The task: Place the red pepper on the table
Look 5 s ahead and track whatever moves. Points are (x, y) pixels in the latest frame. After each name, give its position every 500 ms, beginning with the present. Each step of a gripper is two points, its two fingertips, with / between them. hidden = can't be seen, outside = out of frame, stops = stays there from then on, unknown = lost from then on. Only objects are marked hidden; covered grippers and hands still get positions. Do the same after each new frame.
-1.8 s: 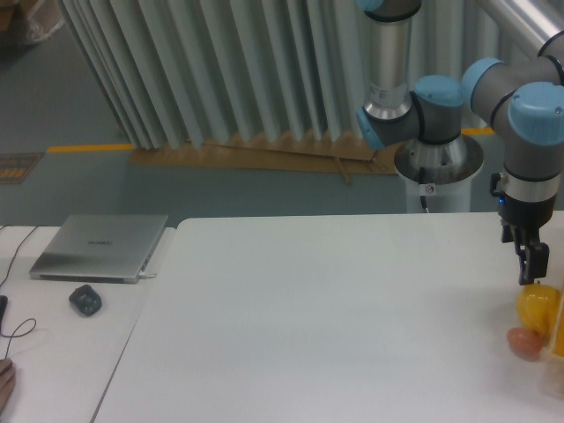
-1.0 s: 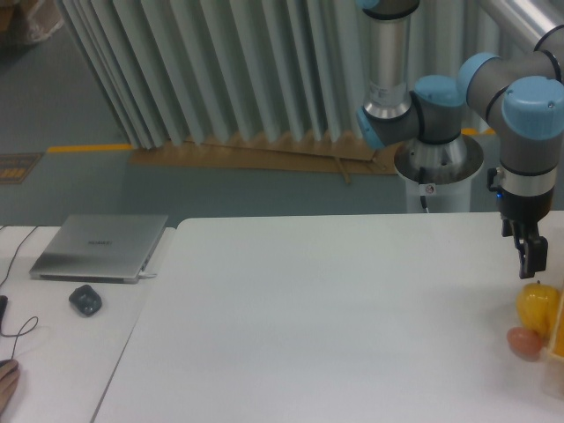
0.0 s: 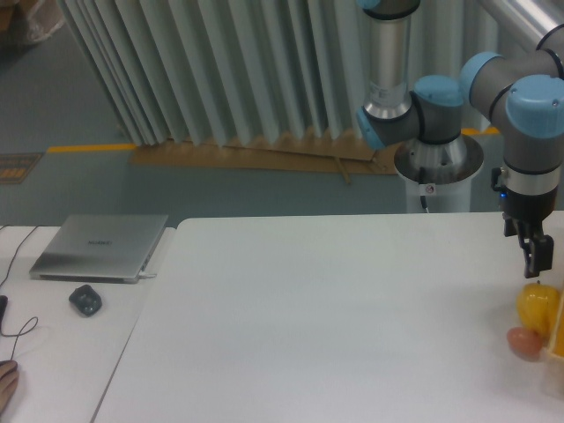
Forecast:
gripper: (531, 276)/(512, 237) (557, 273)/(521, 239) outside/(530, 241) outside/(547, 240) outside outside outside outside outside outside outside

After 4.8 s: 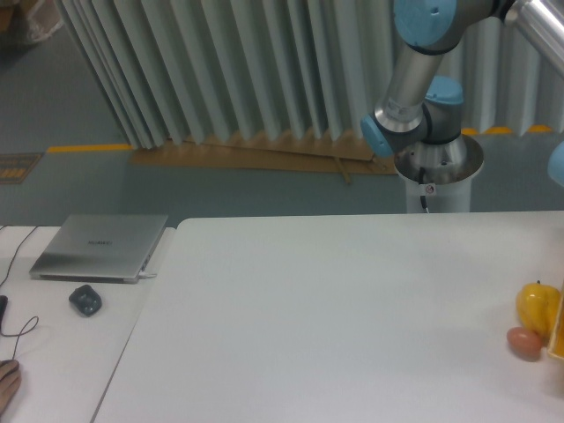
red bell pepper: hidden hidden hidden hidden hidden hidden hidden (528, 273) (498, 273) (479, 278) (460, 293)
gripper: outside outside outside outside outside outside outside/(550, 278) (544, 289)/(512, 268) (508, 289)/(486, 265) (490, 295)/(474, 270) (468, 312)/(455, 285)

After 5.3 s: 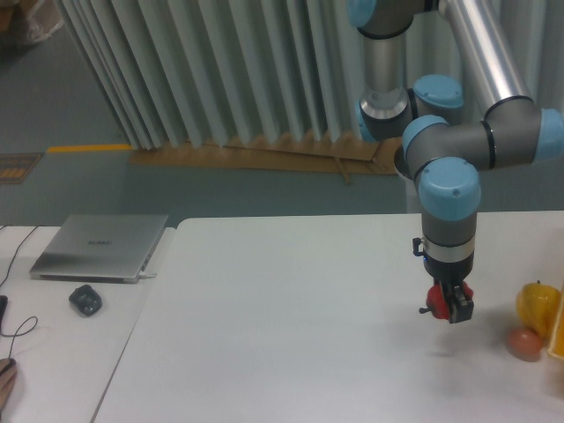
red bell pepper: (449, 300) (439, 312) (438, 321) (449, 327) (456, 334) (460, 345) (462, 352) stops
gripper: (457, 319)/(444, 292) (438, 328)/(426, 301) (443, 339)/(429, 313) (461, 343)/(447, 317) (463, 352)/(449, 326) (462, 366)/(449, 340) (468, 371)/(455, 345) (473, 375)/(452, 334) (473, 374)/(452, 334) (474, 359)/(451, 320) (462, 327)/(441, 289)

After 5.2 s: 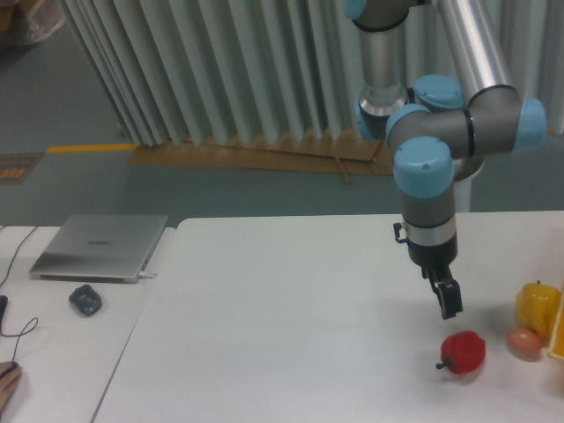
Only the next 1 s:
gripper: (447, 315)/(428, 277) (429, 292)/(412, 255) (427, 271)/(412, 235)

